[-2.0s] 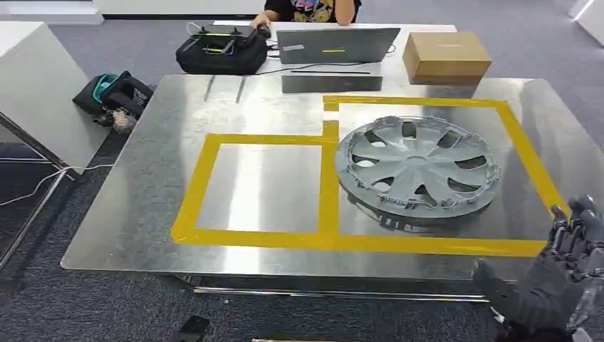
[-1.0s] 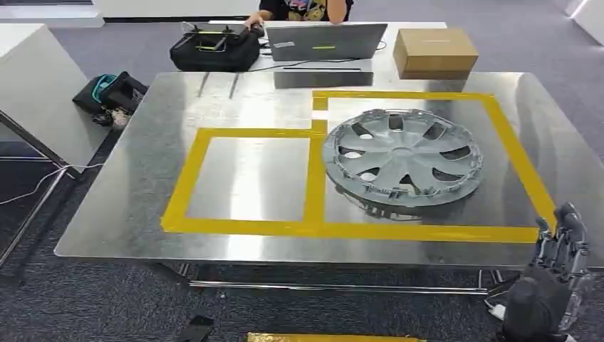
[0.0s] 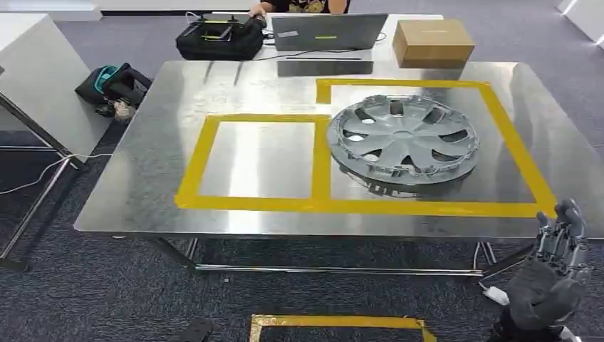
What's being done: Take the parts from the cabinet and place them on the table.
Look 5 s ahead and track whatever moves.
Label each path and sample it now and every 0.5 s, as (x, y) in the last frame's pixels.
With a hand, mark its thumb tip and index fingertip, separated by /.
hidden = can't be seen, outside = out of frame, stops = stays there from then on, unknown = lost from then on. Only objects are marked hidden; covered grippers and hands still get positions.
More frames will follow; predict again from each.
right robot hand: (573, 285)/(541, 215) (585, 291)/(557, 217) outside outside outside outside outside outside outside outside outside

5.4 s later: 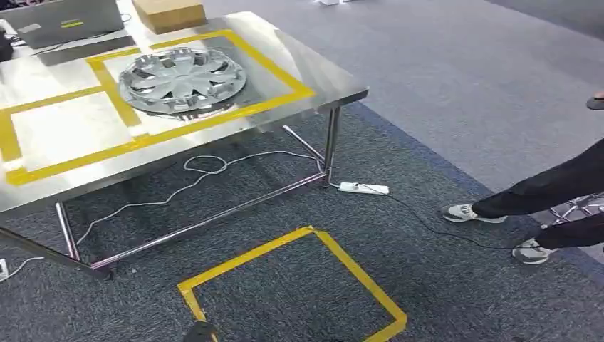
human hand on the left: (595, 96)/(601, 104) (514, 73)/(525, 82) (440, 58)/(453, 65) (357, 58)/(367, 63) (287, 62)/(295, 62) (228, 68)/(234, 64) (175, 74)/(180, 69) (122, 84)/(127, 77) (70, 94)/(75, 86) outside outside
human hand on the right: outside outside (569, 108)/(579, 119) (511, 80)/(519, 90) (429, 51)/(435, 58) (360, 42)/(367, 47) (300, 41)/(308, 46) (238, 42)/(245, 45) (187, 45)/(196, 49) (112, 60)/(124, 63) (44, 69)/(58, 73)

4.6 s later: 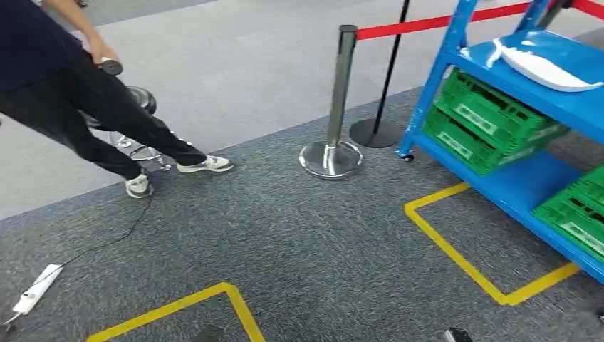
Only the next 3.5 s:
human hand on the right: (97, 62)/(109, 66) (31, 71)/(45, 75) outside outside outside outside outside outside

